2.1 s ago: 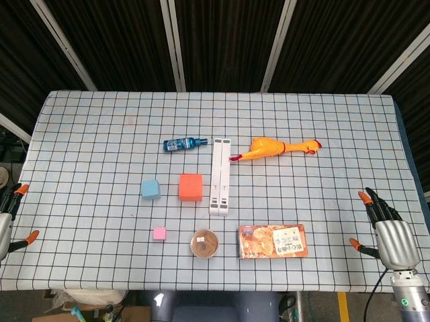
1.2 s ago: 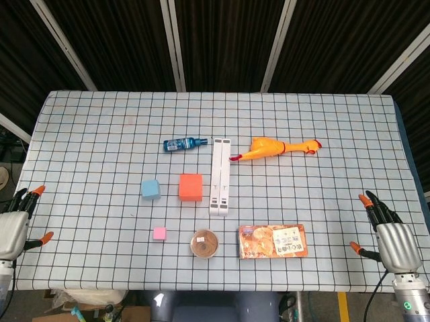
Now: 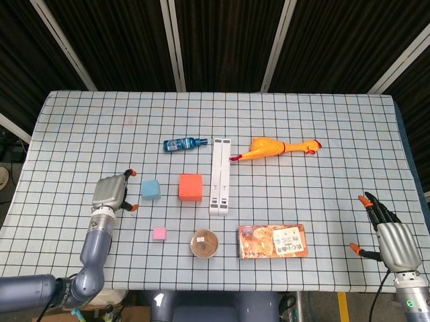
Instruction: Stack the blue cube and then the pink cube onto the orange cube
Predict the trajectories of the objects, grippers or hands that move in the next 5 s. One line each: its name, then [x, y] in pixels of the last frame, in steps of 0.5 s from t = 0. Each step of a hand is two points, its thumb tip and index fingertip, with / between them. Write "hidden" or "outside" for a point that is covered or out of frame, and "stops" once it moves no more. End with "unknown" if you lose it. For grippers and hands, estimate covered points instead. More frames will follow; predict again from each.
blue cube: [150, 190] [150, 190] [150, 190] [151, 190] [151, 191] [151, 192] [153, 191] [158, 186] [170, 175] [183, 178] [187, 182]
left robot hand: [138, 206]/[135, 174] [149, 203]/[146, 175] [147, 200]/[146, 176] [149, 200]/[148, 178] [149, 200]/[147, 181] [149, 200]/[148, 181] [150, 198]/[149, 180] [155, 193]/[155, 175] [166, 184]/[168, 164] [178, 187]/[180, 167] [182, 191]/[185, 171]

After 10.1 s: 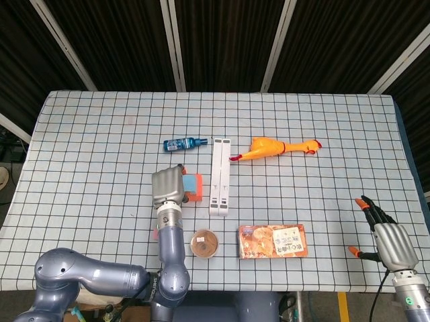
left robot hand: [187, 195]/[185, 173] [186, 194]/[183, 171] [188, 193]/[184, 171] [188, 192]/[185, 169] [184, 192]/[181, 165] [164, 202]/[164, 168] [141, 229]/[144, 196] [150, 239]/[153, 212] [156, 240]/[159, 218] [158, 240]/[162, 220] [159, 241]/[163, 223]

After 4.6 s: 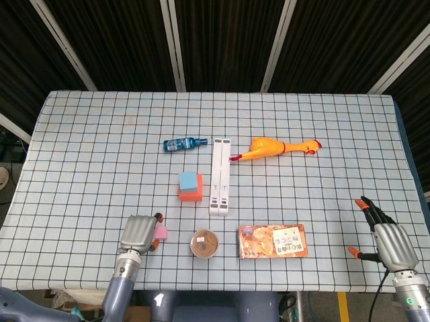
pink cube: [161, 233] [161, 233] [161, 233] [161, 233] [161, 233] [161, 232] [155, 220] [157, 184] [171, 170] [182, 174] [185, 178]
left robot hand: [158, 240]/[162, 221] [160, 241]/[164, 223] [159, 241]/[162, 225] [158, 240]/[161, 225] [157, 240]/[159, 225] [157, 238]/[159, 225] [150, 227]/[154, 213] [153, 192]/[154, 176] [168, 178]/[167, 162] [178, 180]/[179, 165] [182, 184]/[183, 170]

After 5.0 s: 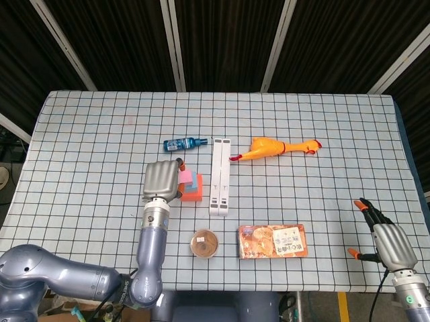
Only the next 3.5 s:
left robot hand: [182, 184]/[183, 170] [183, 185]/[184, 170] [183, 185]/[184, 170] [182, 185]/[184, 170] [182, 185]/[183, 168] [175, 178]/[176, 160] [150, 181]/[151, 155] [99, 203]/[91, 156]

